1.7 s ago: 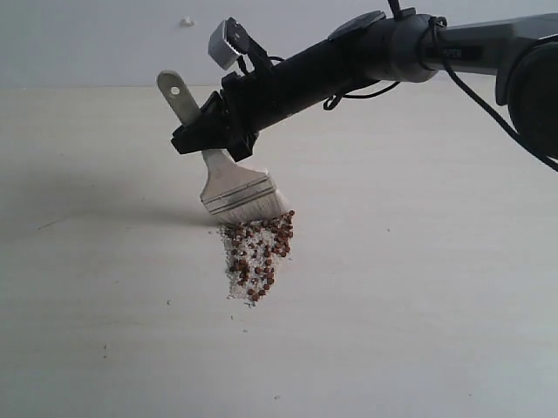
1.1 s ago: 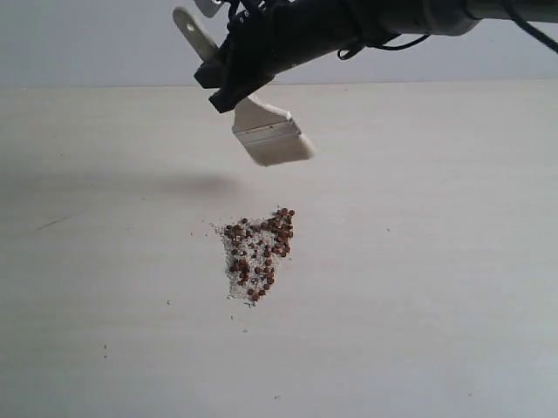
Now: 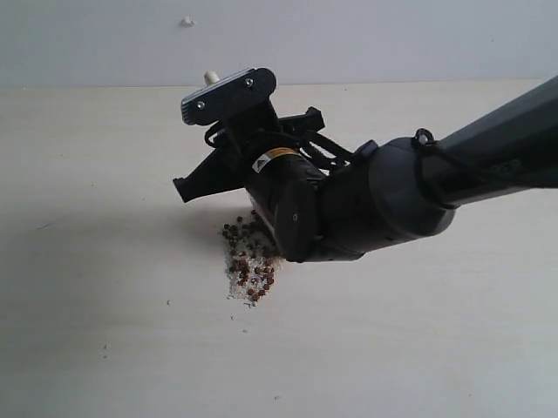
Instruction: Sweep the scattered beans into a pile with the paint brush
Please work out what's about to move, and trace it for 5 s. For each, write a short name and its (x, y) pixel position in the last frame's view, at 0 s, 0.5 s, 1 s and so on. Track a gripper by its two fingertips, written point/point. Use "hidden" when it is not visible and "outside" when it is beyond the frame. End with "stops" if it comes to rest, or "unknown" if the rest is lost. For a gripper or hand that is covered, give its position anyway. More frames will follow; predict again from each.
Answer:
wooden paint brush: (260, 192) (264, 198) (269, 205) (265, 206) (280, 168) (358, 135) (481, 110) (444, 197) (426, 292) (433, 316) (425, 313)
robot's right gripper: (221, 130)/(228, 127) (224, 91)/(233, 87) (268, 140)/(276, 137) (246, 154)/(255, 152) (250, 127)/(259, 126) (330, 68)/(339, 64) (419, 31)/(427, 25) (403, 108)/(408, 110) (385, 237)/(390, 240) (400, 253)/(405, 257) (401, 232)/(417, 243)

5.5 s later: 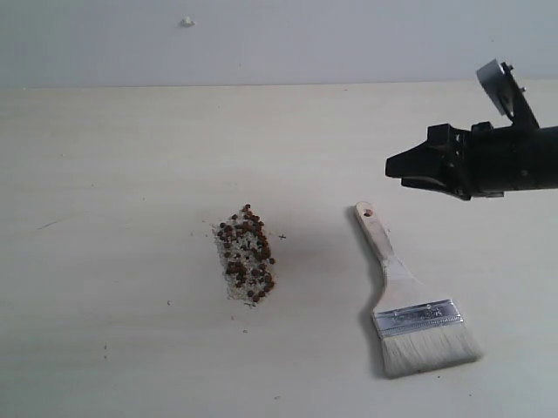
robot's right gripper: (385, 168)/(400, 179) (457, 161)/(457, 161) (477, 306)/(477, 305) outside outside outside stops

